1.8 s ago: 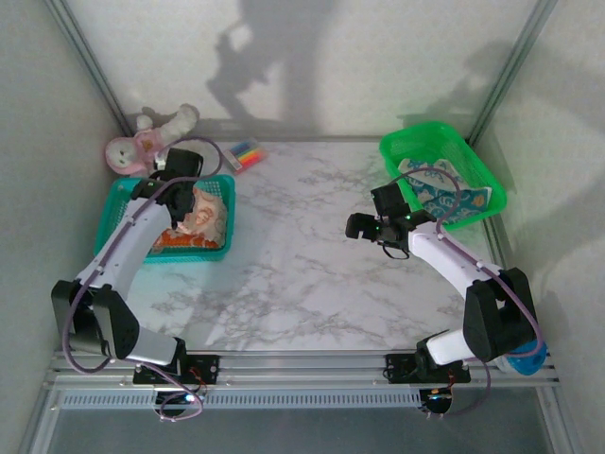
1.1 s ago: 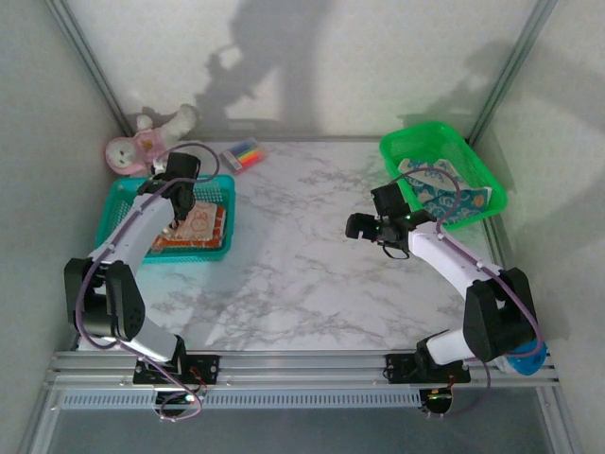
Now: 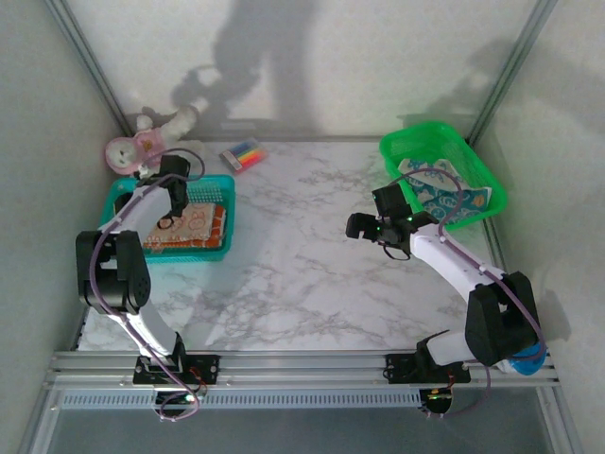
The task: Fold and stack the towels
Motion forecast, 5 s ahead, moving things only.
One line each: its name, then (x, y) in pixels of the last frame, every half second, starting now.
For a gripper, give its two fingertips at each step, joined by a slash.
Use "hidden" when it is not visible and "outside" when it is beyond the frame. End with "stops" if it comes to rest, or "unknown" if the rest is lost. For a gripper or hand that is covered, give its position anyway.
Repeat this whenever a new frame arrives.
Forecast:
teal and cream rabbit towel: (443, 191) (443, 191) (443, 191) (443, 191) (443, 191) (442, 192) (419, 161) (357, 203) (314, 256) stops
robot's left gripper: (121, 211)/(146, 210) (143, 195)/(178, 182) (204, 192)/(236, 179) (241, 201)/(274, 193) (227, 206)/(261, 198) (222, 206)/(257, 197) (218, 204)/(253, 195) (202, 200)/(236, 187) (217, 217)/(248, 208) (255, 247)/(272, 249) (265, 259)/(280, 264)
robot's right gripper: (354, 229)/(385, 236) (354, 226)/(386, 233) (389, 178)/(419, 191) (430, 167)/(451, 184) (436, 178)/(454, 198) (440, 188)/(441, 188) (438, 134)/(438, 135) (347, 171)/(348, 172) (295, 226)/(317, 231) (317, 235)/(341, 240) (334, 240)/(358, 247)

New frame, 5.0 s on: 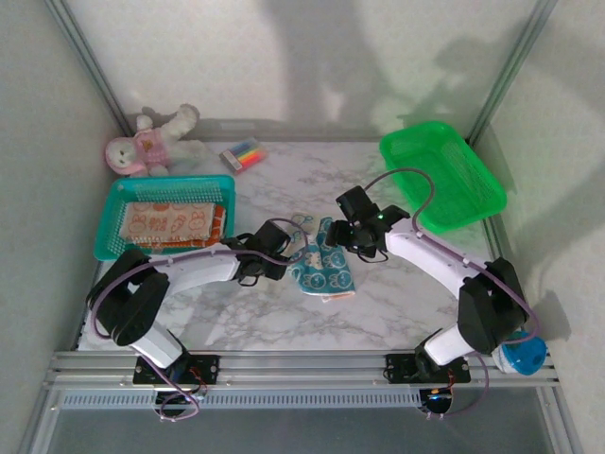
teal and cream rabbit towel: (317, 259) (317, 259) (317, 259) (318, 259) (309, 254) (297, 248) (289, 246) (288, 252) stops
robot's left gripper: (265, 259)/(280, 264) (270, 259)/(273, 260) (269, 260)/(278, 264) (270, 255)/(270, 255) (260, 229)/(260, 229) (272, 190)/(272, 190) (257, 226)/(257, 226) (247, 259)/(247, 259) stops
robot's right gripper: (334, 240)/(358, 247) (336, 240)/(359, 247) (337, 243)/(361, 250) (340, 250)/(364, 258) (338, 278)/(359, 283) (314, 281)/(314, 281) (308, 267)/(322, 269) (292, 228)/(303, 234) (292, 226)/(300, 232) (292, 223)/(295, 226) (296, 219)/(296, 219)

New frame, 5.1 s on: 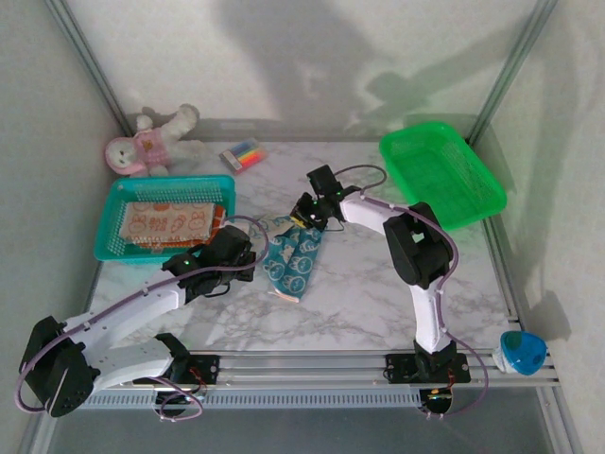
teal and cream rabbit towel: (286, 255) (286, 255) (285, 254) (285, 250) (287, 237) (292, 218) (309, 182) (329, 162) (336, 195) (331, 213) (322, 191)
robot's left gripper: (247, 258)/(247, 258) (247, 259)/(247, 259) (247, 259)/(247, 259) (247, 258)/(247, 258) (247, 252)/(247, 252) (256, 204)/(256, 204) (272, 102)/(272, 102) (284, 116)/(284, 116) (290, 149)/(290, 149) (274, 139)/(274, 139) (289, 120)/(289, 120)
robot's right gripper: (294, 218)/(296, 220) (287, 222)/(293, 230) (284, 221)/(288, 226) (284, 218)/(284, 218) (294, 199)/(294, 199) (325, 174)/(325, 174) (358, 89)/(358, 89) (381, 107)/(381, 107) (415, 140)/(415, 140) (382, 134)/(382, 134) (365, 102)/(365, 102)

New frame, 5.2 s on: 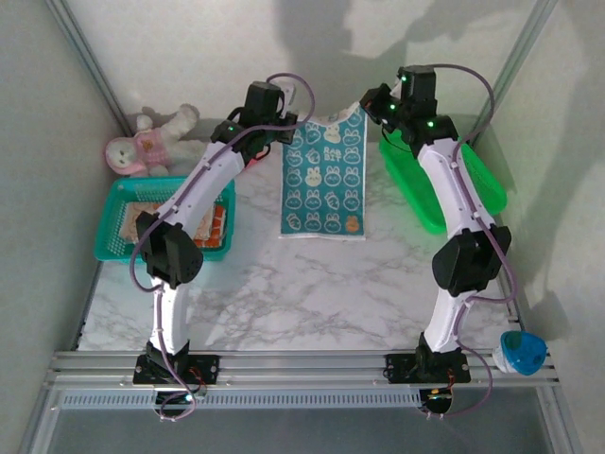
teal and cream rabbit towel: (324, 177) (321, 201) (323, 201) (323, 201) (323, 202) (323, 203) (322, 203) (322, 203) (320, 205) stops
robot's left gripper: (288, 120)/(288, 120) (286, 172)/(286, 172) (289, 198)/(289, 198) (290, 215)/(290, 215) (289, 223)/(292, 224) (279, 227)/(299, 232) (268, 223)/(285, 222) (275, 233)/(290, 232) (274, 236)/(282, 235) (263, 261)/(273, 261) (270, 194)/(274, 193)
robot's right gripper: (363, 101)/(363, 101) (359, 171)/(359, 171) (360, 198)/(360, 198) (361, 209)/(361, 209) (362, 217)/(362, 217) (360, 220)/(368, 226) (362, 214)/(372, 219) (356, 227)/(366, 231) (355, 239)/(363, 241) (360, 266)/(367, 268) (357, 217)/(363, 219)

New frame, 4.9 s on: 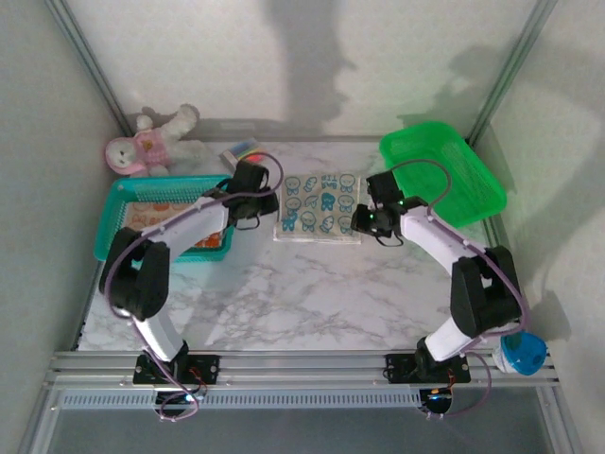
robot's left gripper: (268, 203)/(273, 202) (276, 188)/(280, 187) (279, 186)/(284, 185) (280, 189)/(283, 188) (281, 183)/(281, 183) (280, 177)/(280, 177) (271, 189)/(284, 186) (272, 183)/(284, 180) (278, 173)/(288, 168) (278, 176)/(288, 171) (280, 175)/(286, 172)
robot's right gripper: (356, 225)/(363, 227) (358, 193)/(364, 195) (357, 194)/(363, 196) (357, 194)/(363, 196) (356, 194)/(362, 197) (356, 195)/(362, 197) (355, 195)/(362, 198) (352, 196)/(360, 199) (357, 177)/(365, 181) (356, 169)/(364, 174) (355, 169)/(362, 174)

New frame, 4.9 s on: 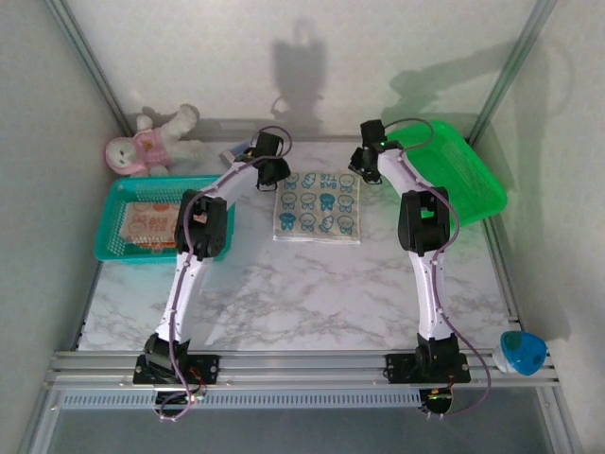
teal and cream rabbit towel: (318, 207) (318, 207) (318, 207) (318, 206) (317, 207) (315, 209) (315, 212) (315, 217) (315, 220) stops
robot's left gripper: (280, 175)/(286, 172) (280, 175)/(285, 172) (282, 174)/(282, 174) (282, 172)/(282, 172) (279, 164)/(279, 164) (275, 176)/(275, 176) (276, 180)/(276, 180) (272, 196)/(272, 196) (270, 205)/(270, 205) (271, 214)/(271, 214) (271, 224)/(271, 224)
robot's right gripper: (355, 169)/(362, 173) (355, 175)/(362, 180) (359, 178)/(359, 178) (360, 174)/(360, 174) (360, 175)/(360, 175) (361, 180)/(361, 180) (361, 190)/(361, 190) (361, 205)/(361, 205) (360, 213)/(360, 213) (362, 218)/(362, 218) (362, 224)/(362, 224)

